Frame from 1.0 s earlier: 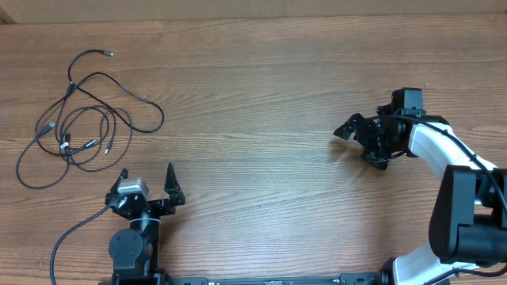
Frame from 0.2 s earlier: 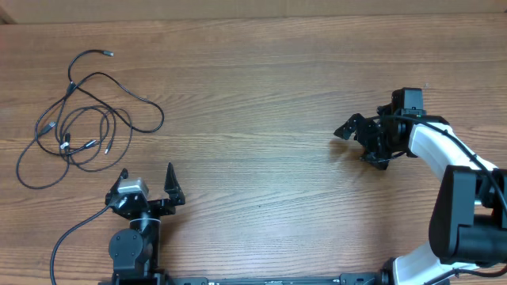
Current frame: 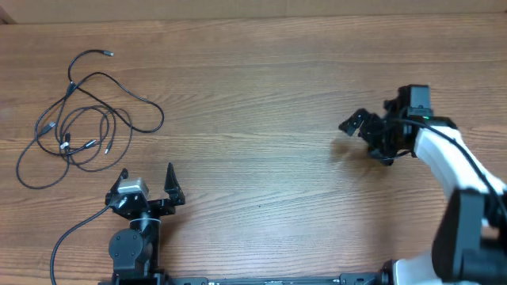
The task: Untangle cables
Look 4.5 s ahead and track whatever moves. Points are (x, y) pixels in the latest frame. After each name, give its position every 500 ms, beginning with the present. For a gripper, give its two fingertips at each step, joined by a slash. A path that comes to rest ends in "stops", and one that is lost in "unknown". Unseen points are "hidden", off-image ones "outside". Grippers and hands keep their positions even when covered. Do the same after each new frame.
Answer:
robot's right gripper: (342, 128)/(367, 149) (368, 100)/(397, 115) (371, 100)/(400, 115) (388, 127)/(425, 134) (386, 161)/(441, 142) (369, 166)/(423, 148) (345, 167)/(387, 153) stops

